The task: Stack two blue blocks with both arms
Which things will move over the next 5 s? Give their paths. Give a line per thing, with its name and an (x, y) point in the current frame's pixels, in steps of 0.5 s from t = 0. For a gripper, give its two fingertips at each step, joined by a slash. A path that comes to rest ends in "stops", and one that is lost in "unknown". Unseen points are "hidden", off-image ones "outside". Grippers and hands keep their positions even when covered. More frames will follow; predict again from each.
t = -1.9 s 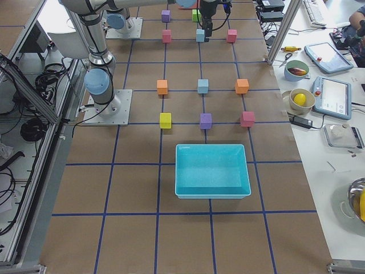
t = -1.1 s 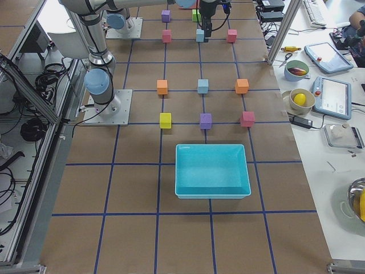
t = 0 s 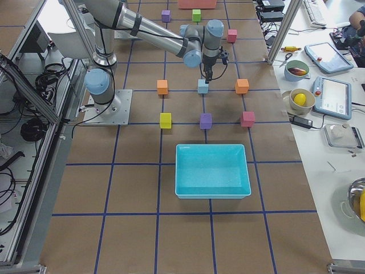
light blue block: (203, 86) (204, 83) (206, 79) (215, 66) (221, 58) stops
light blue block: hidden hidden (201, 35) hidden hidden hidden (201, 35) (201, 35) (201, 35) (201, 35) (208, 38)
left gripper: (207, 83)/(206, 73) (206, 83)/(206, 75) (206, 83)/(206, 75) (216, 69)/(215, 62) (222, 58)/(221, 51) (221, 52)/(221, 44) (219, 46)/(218, 37) (202, 41)/(201, 32) (191, 45)/(191, 36) (190, 48)/(190, 39) (190, 49)/(190, 40)
right gripper: outside outside outside outside outside outside outside outside (204, 26)/(204, 20) (202, 36)/(202, 30) (209, 41)/(209, 34)

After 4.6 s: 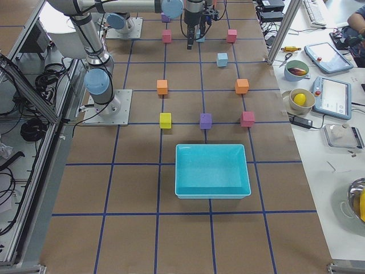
light blue block: (201, 35) (210, 39) (219, 43) (229, 47) (227, 49) (225, 51) stops
right gripper: (201, 38)/(201, 31) (211, 42)/(211, 35) (220, 45)/(220, 39) (230, 49)/(229, 43) (228, 51)/(228, 45) (225, 54)/(225, 47) (225, 53)/(225, 46) (227, 50)/(226, 42) outside outside outside

